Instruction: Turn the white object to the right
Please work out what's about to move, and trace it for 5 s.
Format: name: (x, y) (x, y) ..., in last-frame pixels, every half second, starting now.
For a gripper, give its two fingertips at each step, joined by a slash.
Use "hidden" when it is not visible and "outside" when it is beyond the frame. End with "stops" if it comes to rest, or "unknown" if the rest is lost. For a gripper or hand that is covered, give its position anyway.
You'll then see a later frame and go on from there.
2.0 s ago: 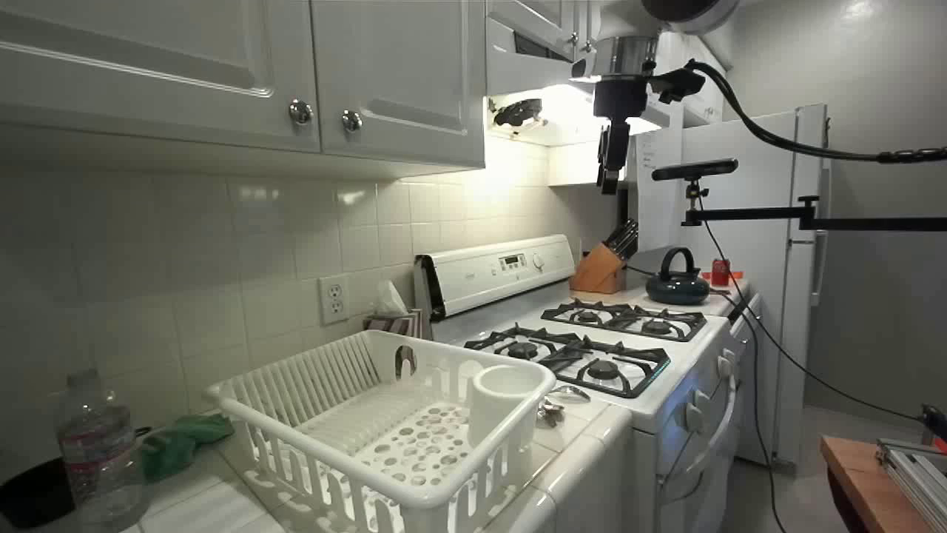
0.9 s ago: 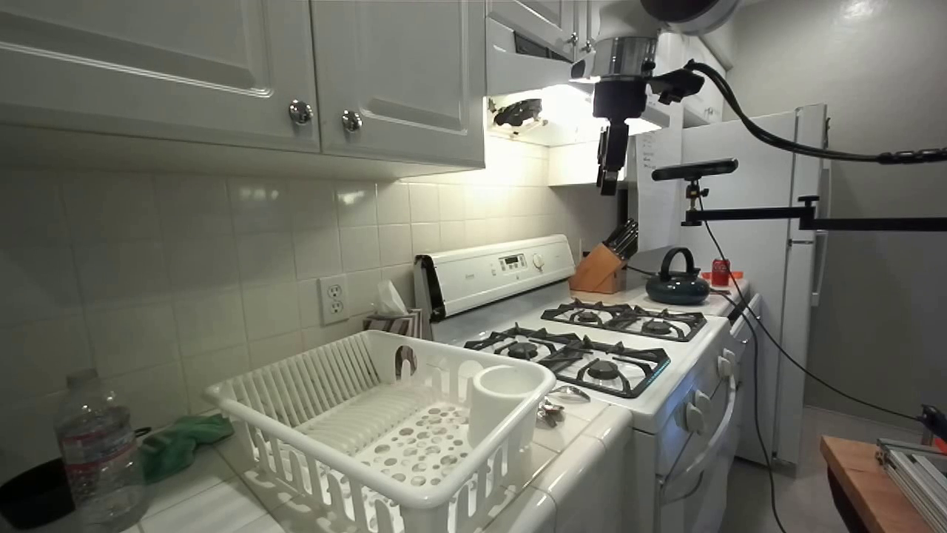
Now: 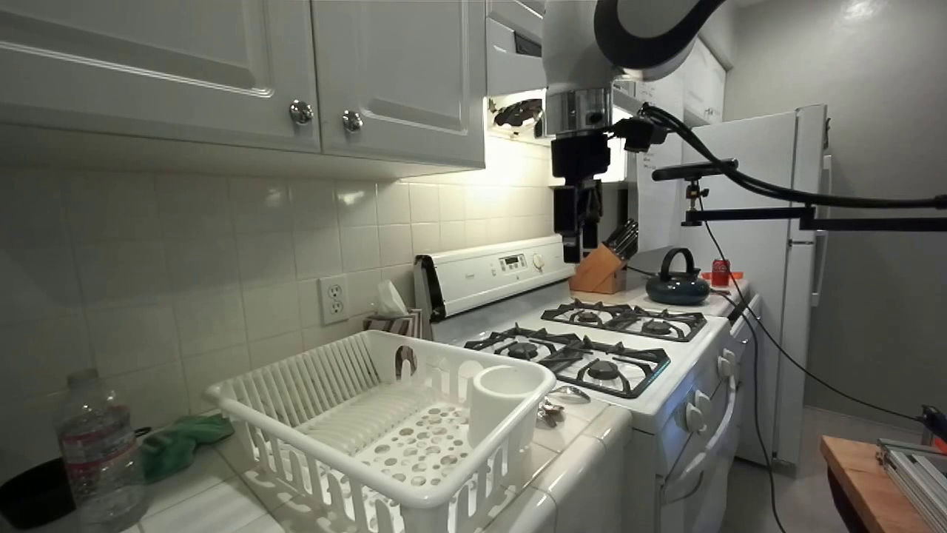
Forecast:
white plastic dish rack: (388, 429) (388, 429) (388, 429) (388, 429) (388, 429) (388, 429) (388, 429) (379, 427) (368, 425) (358, 423) (352, 423)
gripper: (590, 248)/(572, 262) (566, 289)/(537, 298) (556, 297)/(526, 306) (555, 321)/(509, 326) (545, 363)/(490, 369) (544, 400)/(483, 404) (545, 415)/(483, 420) (532, 424)/(468, 428) (516, 427)/(453, 431) (496, 436)/(464, 437) (475, 436)/(475, 436)

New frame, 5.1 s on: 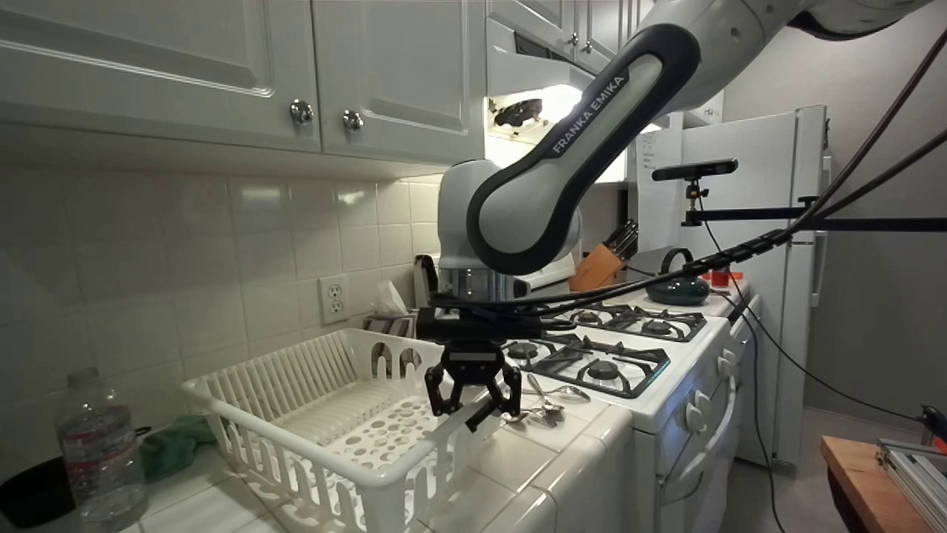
white plastic dish rack: (351, 423) (348, 422) (351, 418) (355, 412) (359, 409) (360, 411) (367, 415) (384, 416) (388, 419) (394, 419) (397, 423)
gripper: (475, 436)/(475, 436) (470, 429)/(470, 429) (477, 420)/(477, 420) (490, 398)/(490, 398) (499, 389)/(499, 389) (505, 382)/(505, 382) (517, 372)/(517, 372) (528, 361)/(528, 361) (529, 361)/(529, 361) (528, 356)/(528, 356) (523, 349)/(523, 349)

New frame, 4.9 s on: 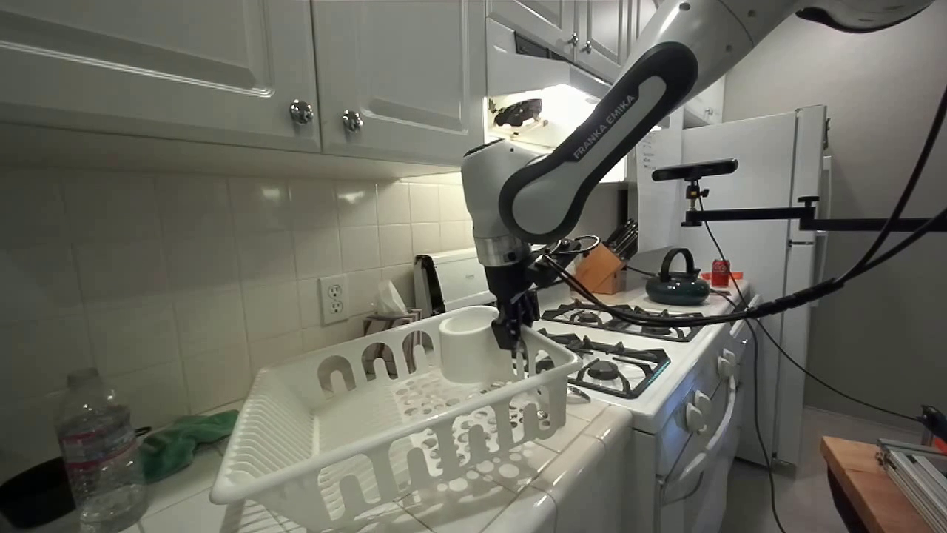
white plastic dish rack: (397, 422) (399, 427) (394, 431) (384, 434) (372, 439) (365, 446) (362, 450) (358, 453) (353, 455) (344, 454) (333, 452)
gripper: (524, 350)/(524, 350) (523, 345)/(523, 345) (515, 347)/(515, 347) (505, 348)/(505, 348) (493, 352)/(493, 352) (491, 359)/(491, 359) (490, 366)/(490, 366) (485, 369)/(485, 369) (485, 369)/(483, 375) (479, 351)/(471, 372) (475, 334)/(461, 361)

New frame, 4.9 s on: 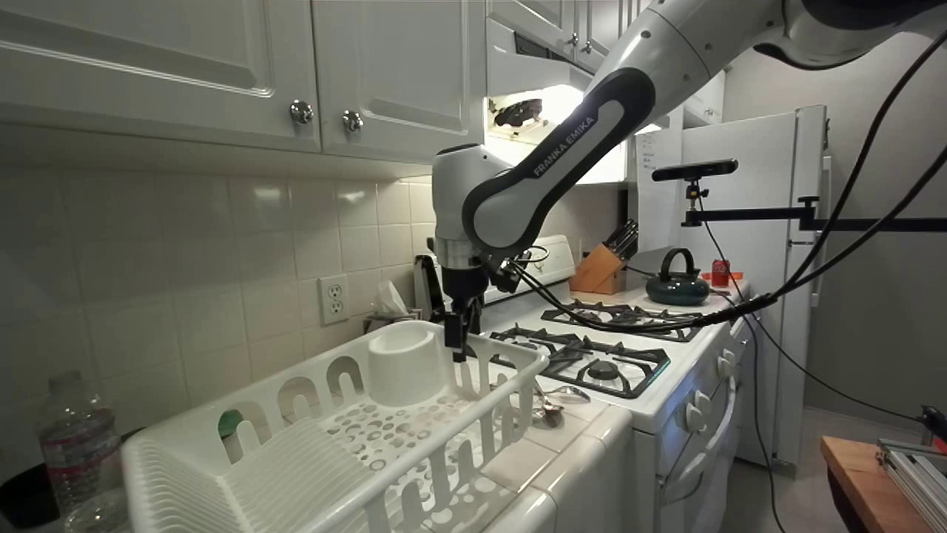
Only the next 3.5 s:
white plastic dish rack: (331, 452) (341, 452) (349, 456) stops
gripper: (474, 334)/(461, 360) (483, 337)/(469, 363) (492, 362)/(466, 382) (479, 360)/(447, 374) (475, 356)/(443, 369) (473, 346)/(437, 353) (484, 307)/(443, 306) (505, 284)/(466, 288)

